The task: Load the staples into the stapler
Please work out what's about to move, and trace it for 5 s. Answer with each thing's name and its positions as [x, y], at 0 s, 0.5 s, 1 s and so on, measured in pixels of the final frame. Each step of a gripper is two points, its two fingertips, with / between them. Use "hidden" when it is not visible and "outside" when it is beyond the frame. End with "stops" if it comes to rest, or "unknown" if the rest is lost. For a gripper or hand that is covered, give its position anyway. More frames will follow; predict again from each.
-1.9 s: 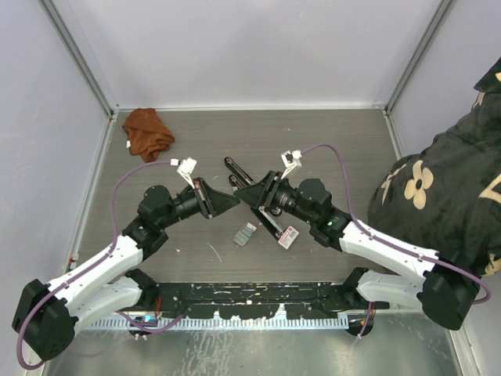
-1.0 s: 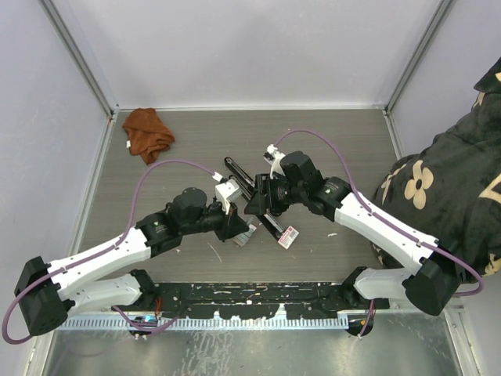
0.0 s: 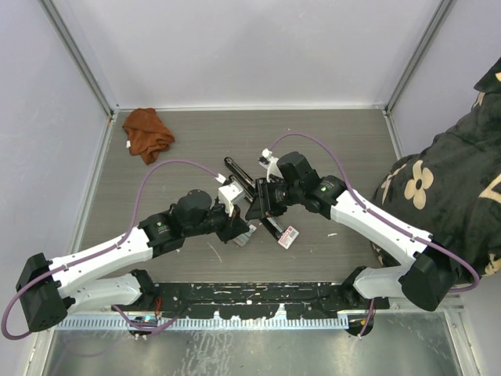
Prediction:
robot's left gripper: [248, 227]/[249, 228] [248, 226]/[249, 228] [225, 211]/[243, 227] [193, 206]/[214, 210] stops
robot's right gripper: [246, 217]/[252, 216] [247, 218]/[251, 217] [259, 205]/[263, 204] [261, 191]/[265, 189] [257, 183]/[260, 181] [256, 184]/[259, 181] [255, 183]/[258, 180] [255, 183]/[258, 180] [259, 184]/[262, 181] [259, 188]/[263, 185] [260, 188]/[263, 185]

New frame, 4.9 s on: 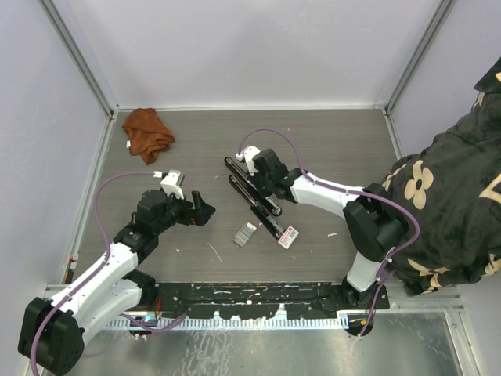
opened black stapler: [253, 186] [253, 186] [253, 186] [253, 186] [253, 186] [255, 189] [260, 193] [263, 195] stops
robot's right gripper: [260, 188]/[263, 185] [259, 187]/[262, 185] [258, 186]/[261, 184] [257, 186]/[260, 183] [256, 186]/[259, 183] [257, 187]/[260, 185] [263, 192]/[267, 190] [268, 197]/[272, 195] [271, 204]/[276, 201] [271, 202]/[277, 199] [267, 200]/[272, 198]

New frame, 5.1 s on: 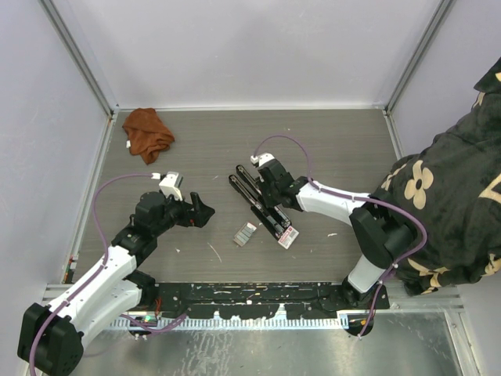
silver staple strip: hidden hidden hidden [266, 196] hidden hidden [264, 193] [262, 185] [250, 180] [242, 186] [240, 189]
robot's left gripper: [193, 206]/[213, 209] [193, 206]/[213, 209] [193, 206]/[213, 209] [193, 206]/[213, 209] [193, 206]/[213, 209] [193, 206]/[213, 210] [193, 207]/[213, 210] [201, 207]/[219, 209] [227, 191]/[236, 196] [243, 186]/[245, 197] [243, 187]/[243, 195]
robot's right gripper: [267, 199]/[271, 197] [268, 196]/[272, 194] [270, 195]/[271, 195] [271, 189]/[272, 189] [267, 194]/[272, 192] [267, 197]/[270, 195] [269, 195]/[270, 195] [267, 185]/[268, 184] [251, 183]/[251, 182] [243, 188]/[243, 188] [242, 190]/[242, 190]

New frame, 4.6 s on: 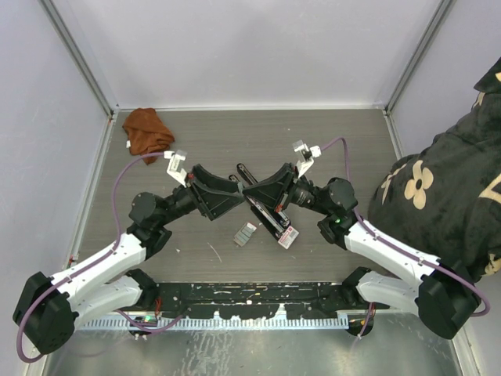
silver staple strip: [240, 188] [240, 189] [241, 194] [244, 203] [281, 242] [281, 247] [281, 247] hidden hidden hidden hidden
red and white staple box: [288, 237] [288, 237] [288, 237] [288, 237] [301, 249] [312, 260] stops
robot's left gripper: [243, 185]/[244, 196] [243, 187]/[242, 194] [243, 189]/[243, 194] [243, 189]/[243, 192] [240, 193]/[241, 197] [217, 202]/[234, 210] [197, 203]/[220, 207] [194, 203]/[218, 208] stops
robot's right gripper: [243, 189]/[244, 189] [241, 190]/[241, 190] [242, 192]/[242, 191] [245, 196]/[244, 189] [251, 198]/[255, 191] [262, 197]/[274, 193] [276, 246]/[287, 242] [280, 250]/[289, 246] [280, 251]/[286, 247] [281, 250]/[284, 249] [275, 233]/[278, 231]

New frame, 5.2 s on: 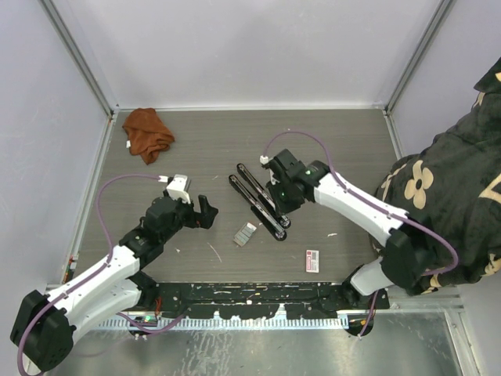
robot's right gripper: [278, 215]/[282, 213] [277, 210]/[280, 208] [278, 212]/[281, 210] [280, 208]/[283, 206] [277, 207]/[280, 206] stops

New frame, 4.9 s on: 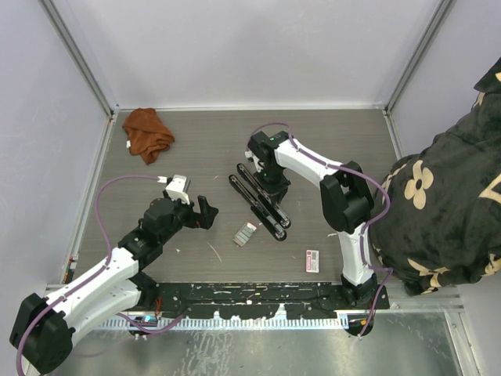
silver staple strip: [274, 199] hidden hidden [238, 209] [237, 207] [237, 206] [239, 202] [237, 201] stops
robot's left gripper: [194, 203]/[217, 208] [197, 204]/[219, 208] [219, 207]/[232, 203] [229, 200]/[234, 196] [232, 204]/[236, 200] [234, 203]/[236, 201] [236, 199]/[237, 199] [234, 196]/[234, 195] stops
robot's right gripper: [275, 205]/[278, 203] [274, 209]/[277, 207] [252, 215]/[254, 213] [241, 214]/[243, 211] [239, 210]/[241, 207] [239, 208]/[241, 205] [239, 208]/[242, 202] [236, 207]/[246, 195] [238, 202]/[248, 190] [233, 207]/[238, 201] [239, 212]/[241, 209]

